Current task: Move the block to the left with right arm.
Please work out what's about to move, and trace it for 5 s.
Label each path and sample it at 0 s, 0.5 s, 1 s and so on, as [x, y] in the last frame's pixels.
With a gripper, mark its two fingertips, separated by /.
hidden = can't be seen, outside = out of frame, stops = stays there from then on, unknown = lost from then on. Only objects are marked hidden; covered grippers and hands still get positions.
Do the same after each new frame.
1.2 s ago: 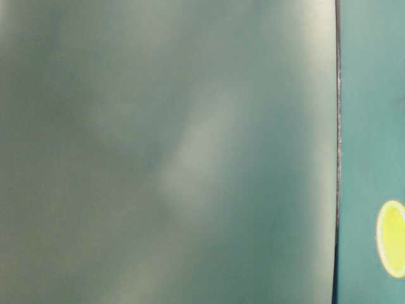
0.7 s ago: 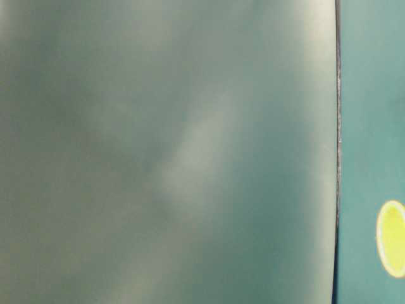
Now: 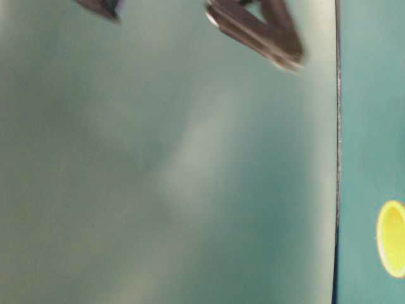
orange block: hidden hidden hidden hidden [365, 68] [294, 143] [251, 303] hidden hidden hidden hidden
black robot gripper: [303, 67]/[297, 72] [375, 71]/[373, 75] outside outside outside [327, 82]/[322, 80] outside outside outside outside outside

